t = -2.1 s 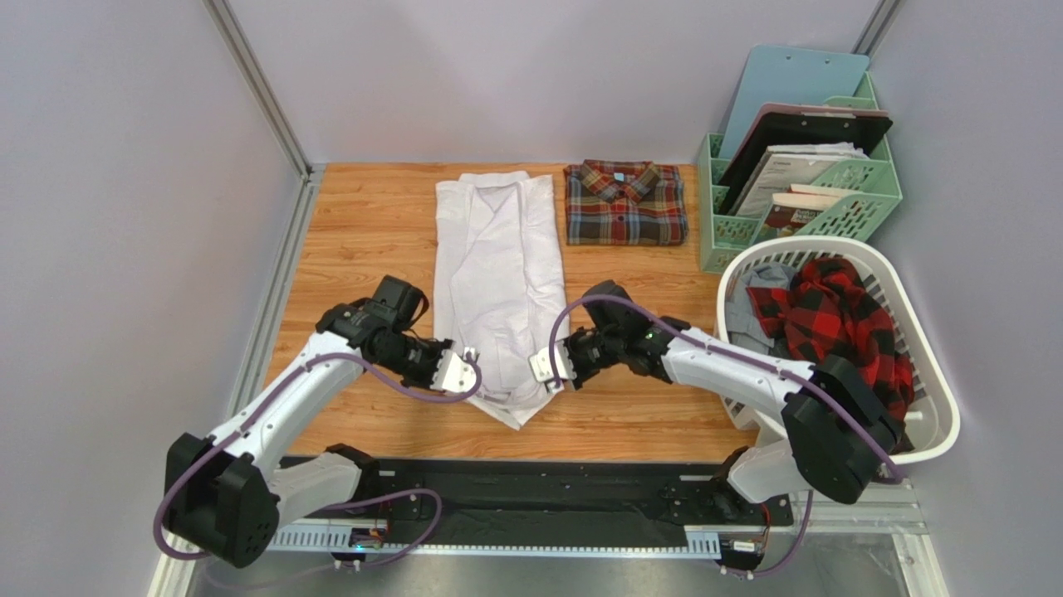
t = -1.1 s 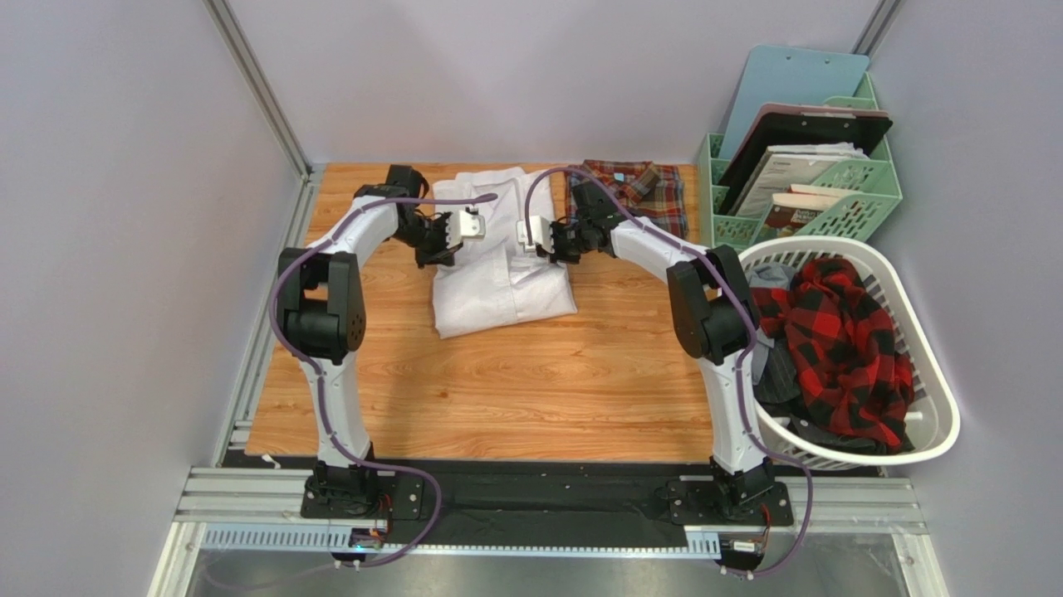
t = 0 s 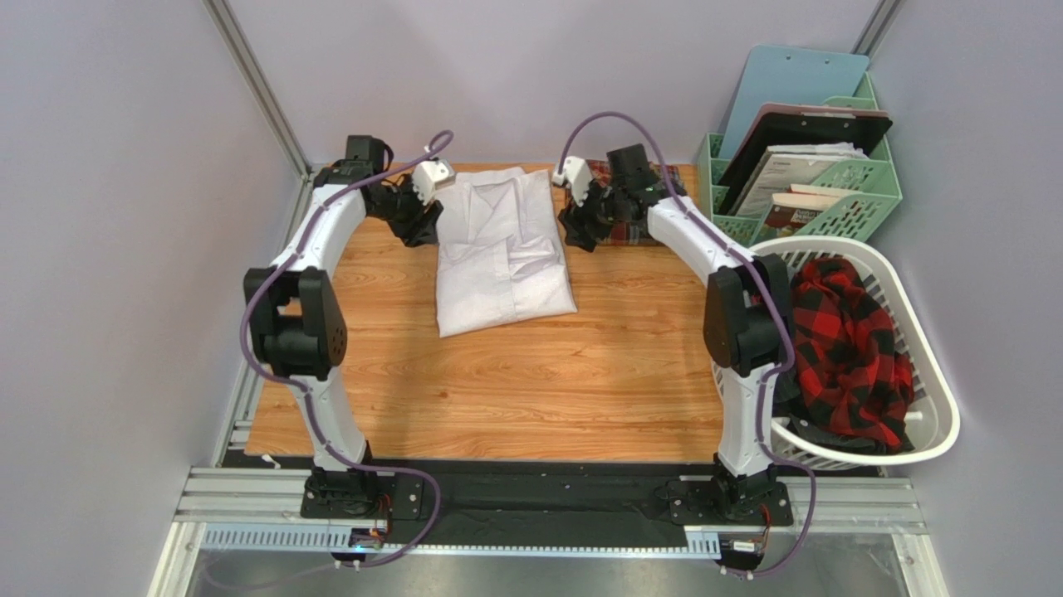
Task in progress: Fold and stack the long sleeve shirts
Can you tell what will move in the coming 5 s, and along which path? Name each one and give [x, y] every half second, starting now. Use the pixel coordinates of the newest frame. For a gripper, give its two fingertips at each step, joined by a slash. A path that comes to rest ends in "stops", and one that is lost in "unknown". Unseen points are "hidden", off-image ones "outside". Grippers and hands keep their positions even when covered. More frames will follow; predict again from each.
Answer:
robot's left gripper: [429, 226]/[440, 242] [433, 295]/[448, 298] [436, 310]/[451, 307] [441, 314]/[452, 310] [451, 327]/[451, 327] [440, 332]/[446, 332] [441, 285]/[452, 287] [446, 281]/[456, 282] [462, 312]/[469, 311] [463, 313]/[471, 311] [476, 320]/[484, 318]
robot's right gripper: [566, 244]/[579, 220] [554, 278]/[573, 272] [553, 293]/[567, 292] [561, 310]/[561, 310] [565, 325]/[565, 325] [572, 334]/[583, 335] [542, 287]/[544, 286] [521, 265]/[525, 265] [523, 260]/[530, 260] [517, 253]/[519, 254] [529, 262]/[545, 265]

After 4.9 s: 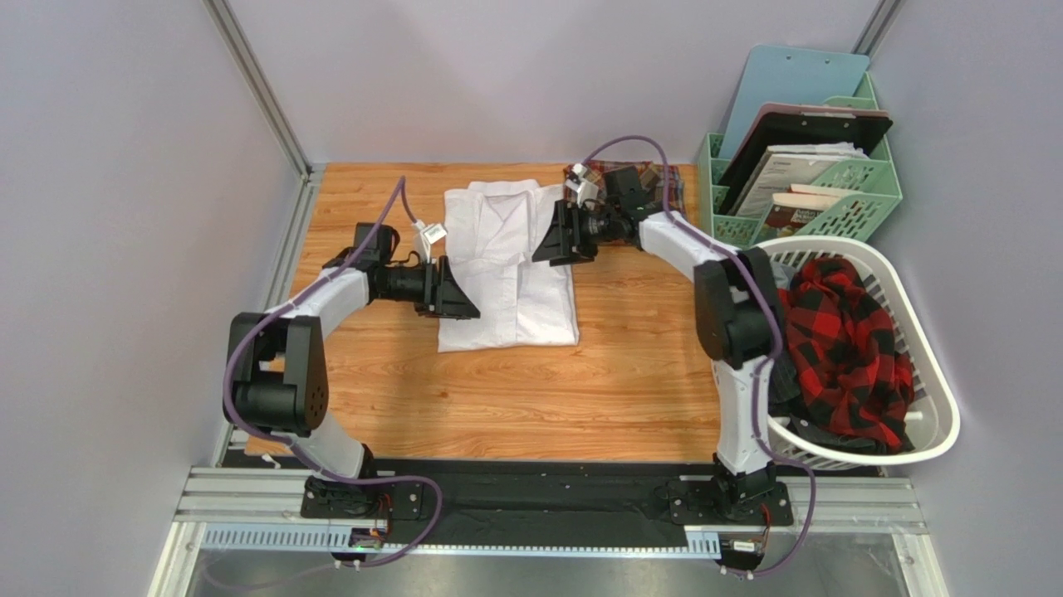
white long sleeve shirt: [508, 267] [509, 267] [510, 267] [509, 271] [503, 284] [503, 289] [503, 290] [503, 290] [505, 318] [505, 346] [503, 347]
robot's left gripper: [472, 316]/[480, 315] [478, 348]/[490, 335] [469, 341]/[479, 331] [478, 285]/[485, 278] [464, 307]/[472, 300] [468, 335]/[478, 359] [478, 355]/[479, 381] [483, 372]/[482, 379] [490, 394]/[490, 394] [484, 386]/[484, 386] [484, 333]/[484, 335]
robot's right gripper: [531, 260]/[547, 264] [504, 331]/[523, 340] [515, 328]/[531, 334] [511, 278]/[518, 280] [512, 302]/[518, 305] [506, 281]/[511, 282] [504, 303]/[508, 302] [506, 306]/[509, 305] [508, 341]/[511, 339] [506, 366]/[509, 363] [521, 283]/[526, 281]

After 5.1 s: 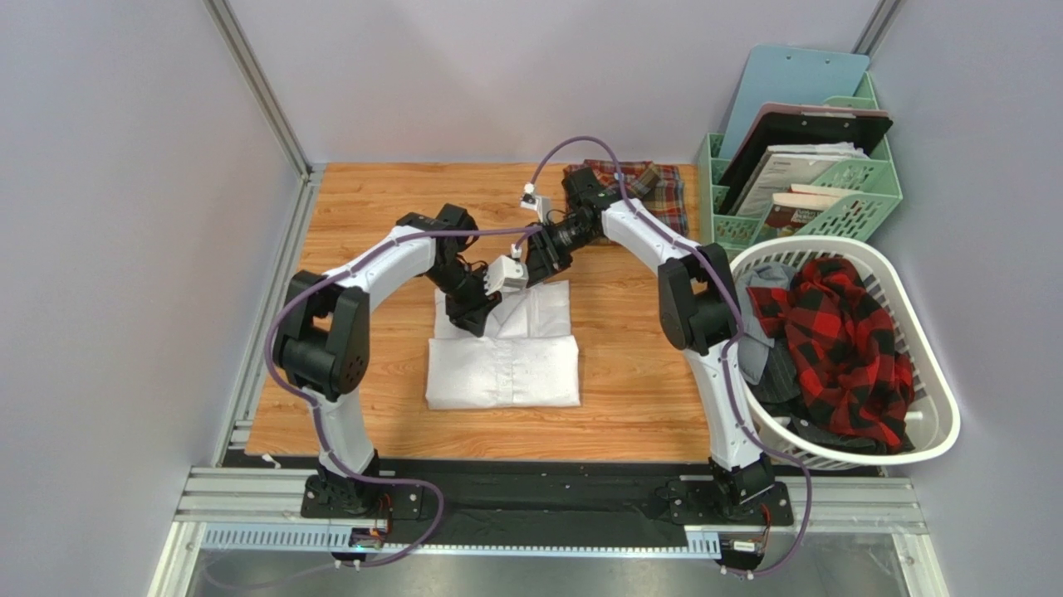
white long sleeve shirt: [503, 347] [502, 352] [497, 376] [497, 376] [498, 372] [500, 362] [502, 355] [505, 347] [503, 360] [491, 388] [487, 398]
robot's left gripper: [482, 328]/[483, 336] [475, 344]/[476, 354] [471, 357]/[470, 380] [489, 368]/[486, 386] [488, 369]/[488, 369] [493, 334]/[493, 334] [498, 316]/[498, 316] [506, 303]/[506, 303] [502, 336]/[502, 336] [481, 374]/[481, 374] [481, 374]/[481, 374]
robot's right gripper: [520, 287]/[525, 286] [518, 324]/[522, 322] [518, 346]/[522, 344] [510, 306]/[515, 304] [514, 317]/[518, 315] [517, 323]/[521, 321] [519, 325]/[523, 323] [519, 315]/[523, 312] [526, 295]/[530, 292] [512, 341]/[514, 339] [508, 337]/[509, 337]

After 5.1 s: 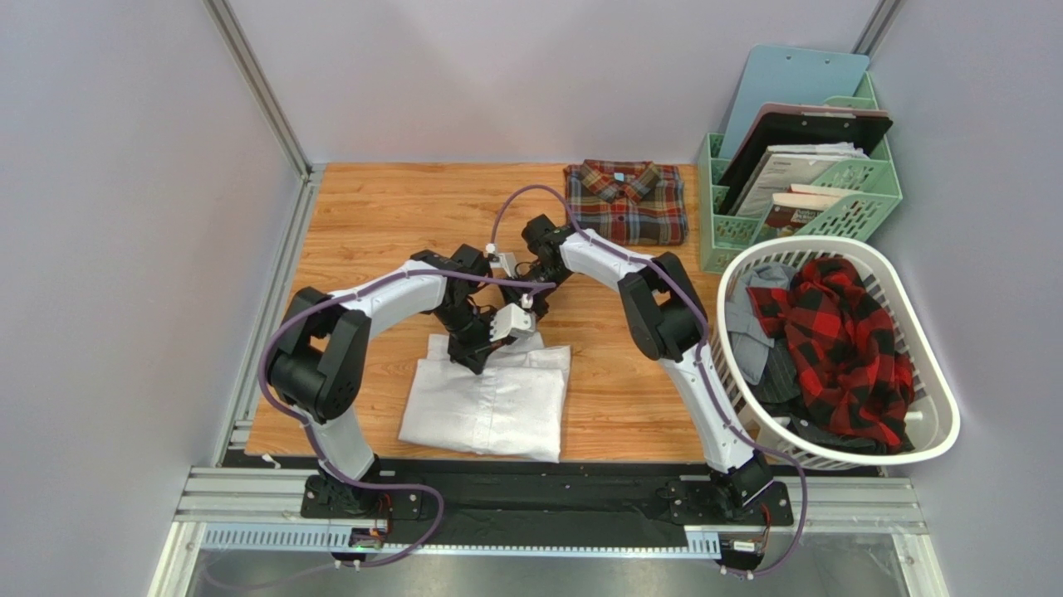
white long sleeve shirt: [487, 398] [488, 385] [491, 380] [492, 376] [497, 373] [513, 354] [522, 332] stops
robot's left gripper: [481, 373]/[481, 373] [488, 333]/[488, 333] [491, 323]/[491, 323] [448, 296]/[455, 312] [448, 323]/[453, 330] [466, 311]/[466, 311] [453, 285]/[474, 297] [498, 360]/[514, 353] [473, 361]/[488, 342] [504, 297]/[516, 290] [478, 335]/[491, 322]
robot's right gripper: [508, 342]/[508, 342] [509, 346]/[509, 346] [512, 338]/[513, 337] [561, 305]/[574, 299] [562, 338]/[566, 335] [583, 301]/[583, 301] [577, 277]/[604, 263] [517, 343]/[536, 345] [546, 346]/[566, 359] [531, 289]/[545, 296] [536, 294]/[550, 294]

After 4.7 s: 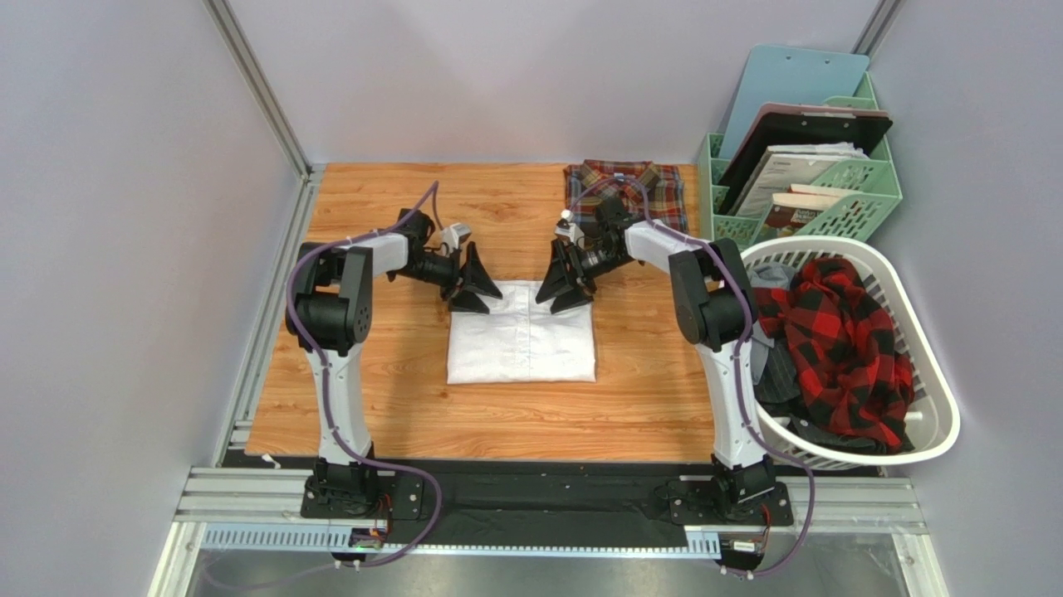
white long sleeve shirt: [522, 332] [525, 346] [523, 350] [523, 350] [523, 350] [523, 350] [523, 350] [449, 272] [386, 212] [451, 282] [473, 317]
robot's left gripper: [489, 311]/[501, 297] [473, 348]/[488, 339] [456, 296]/[474, 294] [463, 323]/[480, 318] [479, 318]/[491, 311] [494, 318]/[503, 311] [505, 318]/[506, 317] [463, 279]/[463, 279] [415, 220]/[415, 220] [466, 308]/[466, 308] [514, 291]/[522, 303]
robot's right gripper: [538, 301]/[552, 310] [515, 313]/[527, 302] [536, 315]/[543, 308] [542, 332]/[549, 327] [544, 336]/[550, 331] [543, 335]/[549, 330] [543, 335]/[550, 330] [567, 331]/[574, 326] [598, 328]/[607, 323] [613, 330]/[622, 325] [623, 335]/[632, 329]

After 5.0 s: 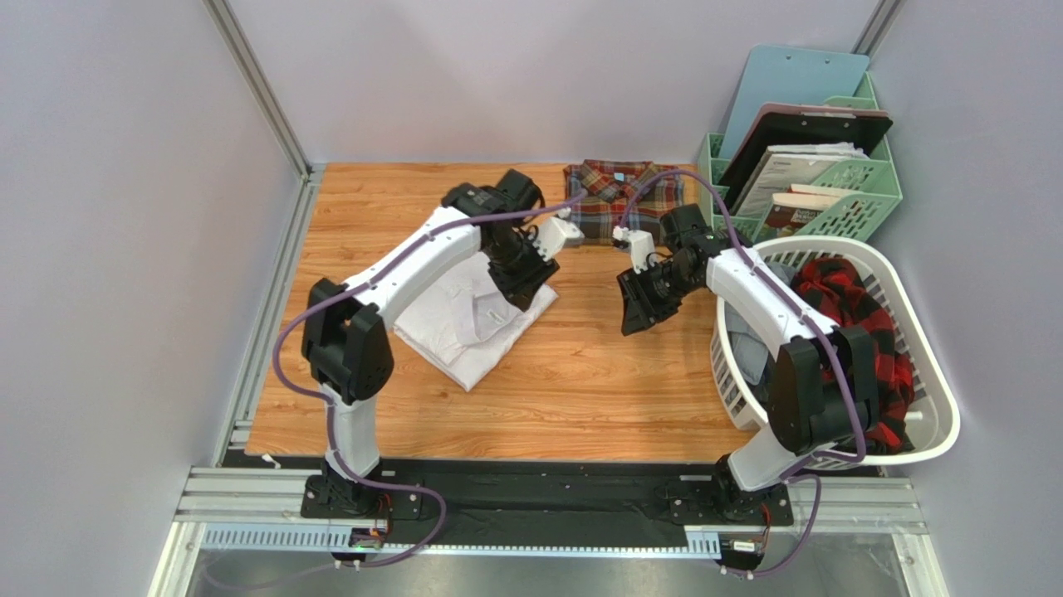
white long sleeve shirt: [473, 317] [473, 317] [503, 357] [526, 388] [527, 382] [527, 376] [527, 376] [527, 376] [529, 371] [531, 354] [531, 343]
robot's left gripper: [519, 295]/[527, 308] [446, 322]/[447, 325] [553, 399]/[554, 401] [483, 279]/[490, 284] [446, 310]/[454, 311] [449, 335]/[459, 335] [452, 352]/[464, 353] [456, 355]/[463, 355] [464, 346]/[464, 346] [466, 322]/[466, 322] [438, 256]/[465, 272]
robot's right gripper: [623, 334]/[632, 328] [627, 346]/[636, 341] [643, 336]/[653, 335] [608, 352]/[617, 349] [569, 338]/[577, 335] [584, 338]/[596, 330] [591, 363]/[607, 356] [593, 363]/[597, 361] [600, 350]/[600, 350] [600, 339]/[600, 339] [597, 305]/[626, 294]

